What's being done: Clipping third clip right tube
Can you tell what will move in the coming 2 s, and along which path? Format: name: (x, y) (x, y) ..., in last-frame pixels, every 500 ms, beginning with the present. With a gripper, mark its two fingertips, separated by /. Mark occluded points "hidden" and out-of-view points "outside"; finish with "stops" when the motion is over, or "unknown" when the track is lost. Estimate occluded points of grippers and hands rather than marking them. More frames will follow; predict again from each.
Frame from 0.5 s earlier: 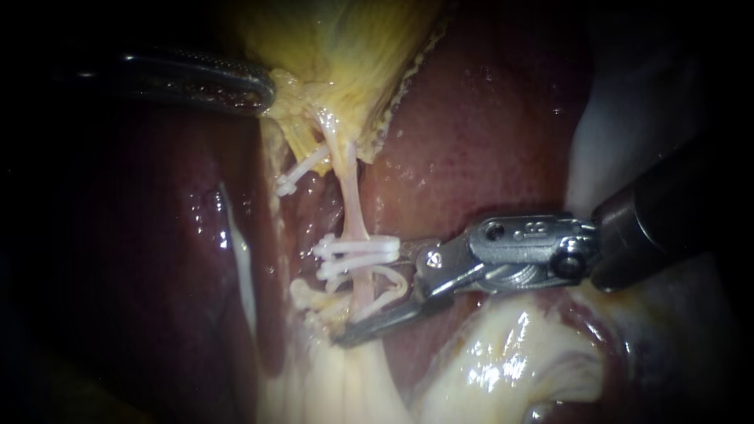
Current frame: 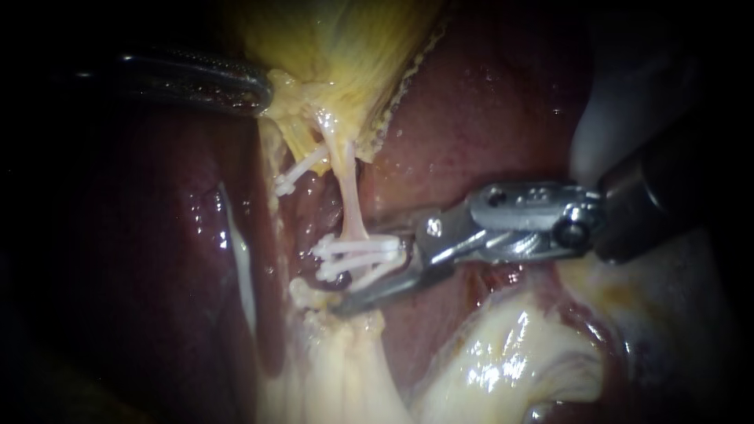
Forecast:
white surgical clip: (369, 264) (351, 211) (338, 185) (329, 182) (323, 180)
right gripper: (331, 310)/(328, 245) (305, 254)/(305, 191) (288, 224)/(286, 163) (275, 212)/(274, 168) (263, 201)/(266, 180)

